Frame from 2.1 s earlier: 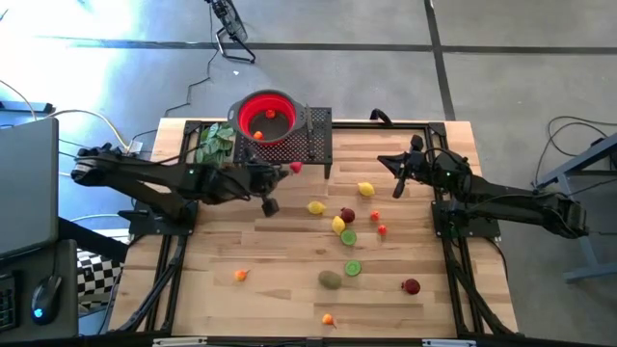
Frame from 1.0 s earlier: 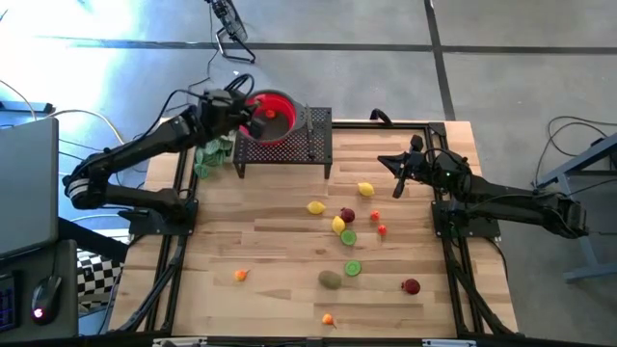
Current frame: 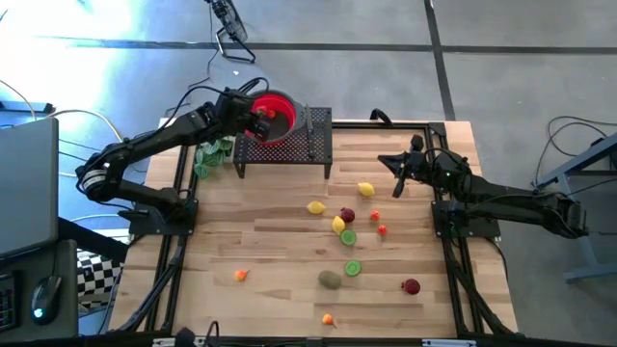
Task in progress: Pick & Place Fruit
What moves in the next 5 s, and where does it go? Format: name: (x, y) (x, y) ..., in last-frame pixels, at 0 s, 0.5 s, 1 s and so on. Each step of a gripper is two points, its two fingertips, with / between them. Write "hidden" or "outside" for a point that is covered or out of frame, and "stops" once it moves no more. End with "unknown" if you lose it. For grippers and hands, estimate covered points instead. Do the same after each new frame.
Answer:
robot's left gripper: (257, 115)/(257, 115) (255, 110)/(261, 114) (258, 116)/(259, 118) (261, 176)/(262, 176) (252, 213)/(252, 213) (241, 241)/(241, 241) (237, 255)/(237, 255) (236, 256)/(236, 256) (238, 252)/(240, 258) (241, 248)/(248, 267) (239, 260)/(245, 276)

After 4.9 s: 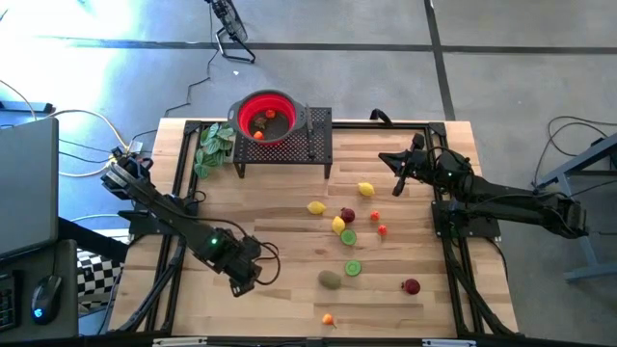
robot's left gripper: (239, 258)/(245, 274) (240, 264)/(246, 279) (239, 266)/(245, 280) (237, 265)/(244, 279) (236, 267)/(242, 281) (236, 268)/(241, 279) (237, 269)/(241, 278) (238, 271)/(242, 279) (243, 264)/(247, 272) (261, 240)/(264, 248) (278, 206)/(282, 214)

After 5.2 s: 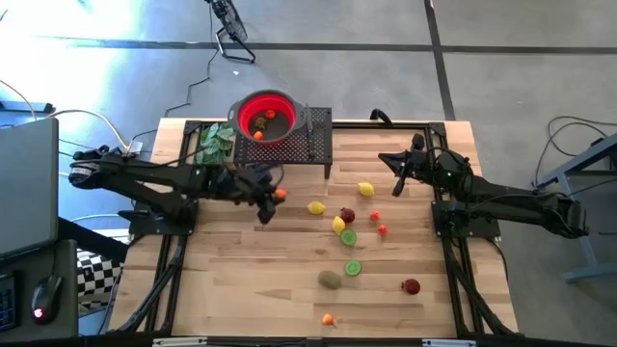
small orange pear: (280, 194) (275, 160) (271, 126) (269, 109) (271, 113) (273, 115) (273, 115) hidden hidden hidden hidden
robot's left gripper: (280, 190)/(284, 198) (290, 155)/(294, 162) (275, 119)/(281, 126) (270, 108)/(276, 113) (268, 112)/(275, 116) (270, 116)/(277, 120) stops

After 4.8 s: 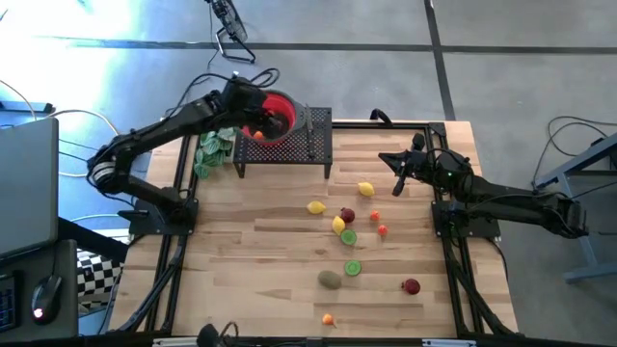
robot's left gripper: (268, 111)/(278, 119) (274, 126)/(280, 139) (263, 153)/(265, 170) (250, 166)/(251, 183) (246, 169)/(248, 184) (248, 176)/(250, 190) stops

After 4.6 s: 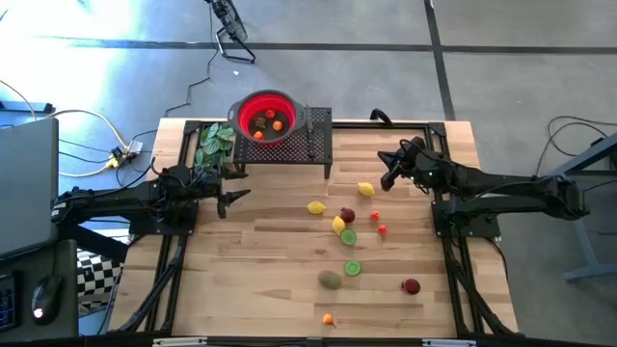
robot's right gripper: (377, 153)/(377, 153) (375, 152)/(375, 152) (366, 171)/(366, 171) (367, 176)/(369, 174) (364, 184)/(372, 166) (360, 184)/(370, 166) (361, 195)/(370, 177) (358, 200)/(366, 182) stops

